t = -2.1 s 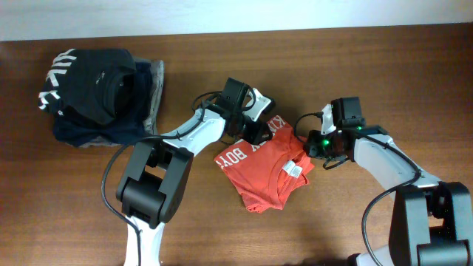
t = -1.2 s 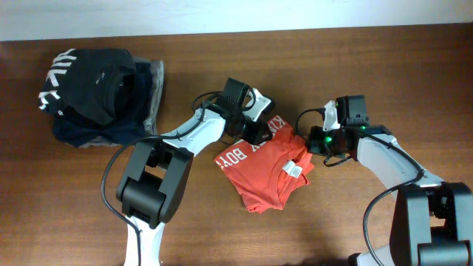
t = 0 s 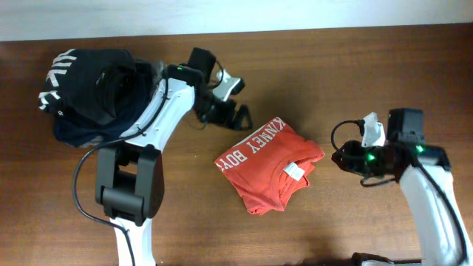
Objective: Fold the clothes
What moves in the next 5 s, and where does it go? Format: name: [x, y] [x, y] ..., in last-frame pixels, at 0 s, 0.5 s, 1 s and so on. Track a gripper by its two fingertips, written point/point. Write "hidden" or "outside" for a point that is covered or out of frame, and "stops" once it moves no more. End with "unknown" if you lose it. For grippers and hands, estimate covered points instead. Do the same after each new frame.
red T-shirt with white lettering: [269, 165] [269, 165] [271, 165] [279, 170] [285, 175] [288, 177] [294, 179] [297, 181] [286, 176] [236, 108] [168, 29]
robot's left gripper: [227, 124]/[252, 129] [223, 150]/[242, 155] [204, 146]/[221, 144] [168, 143]/[202, 148] [210, 176]/[235, 170] [244, 173]/[266, 166] [261, 182]/[270, 180] [268, 197]/[283, 189] [270, 193]/[271, 193] [229, 107]/[230, 107] outside
robot's right gripper: [333, 158]/[342, 160] [334, 166]/[337, 167] [300, 141]/[300, 141] [315, 181]/[316, 181] [317, 167]/[317, 167] [314, 175]/[314, 175] [314, 178]/[314, 178] [314, 178]/[314, 178] [318, 187]/[318, 187] [341, 153]/[341, 153] [340, 163]/[340, 163]

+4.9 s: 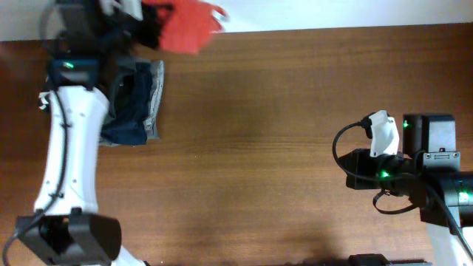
red T-shirt with white lettering: [182, 22] [115, 57] [101, 66] [101, 69] [100, 73] [96, 80] stops
robot's left gripper: [162, 3]/[164, 4] [87, 43]/[89, 42] [79, 106]/[88, 99] [50, 81]/[50, 80] [96, 86]/[96, 86] [100, 98]/[100, 98] [76, 122]/[126, 120] [70, 178]/[128, 180] stops
robot's right gripper: [340, 162]/[340, 162] [340, 167]/[340, 167] [340, 169]/[340, 169] [340, 168]/[340, 168] [338, 166]/[339, 166] [338, 161]/[338, 161] [351, 134]/[371, 126] [336, 151]/[379, 133] [337, 154]/[379, 136] [344, 167]/[397, 141] [304, 190]/[336, 167]

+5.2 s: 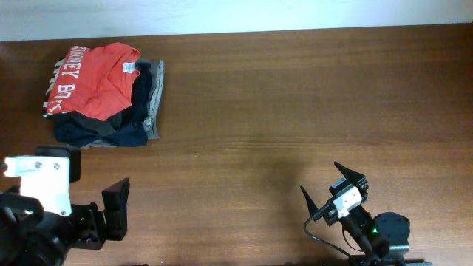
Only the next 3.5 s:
robot's left gripper: [69, 181]/[127, 183] [69, 181]/[127, 183] [83, 133]/[143, 147] [148, 157]/[189, 174] [154, 169]/[192, 185] stops

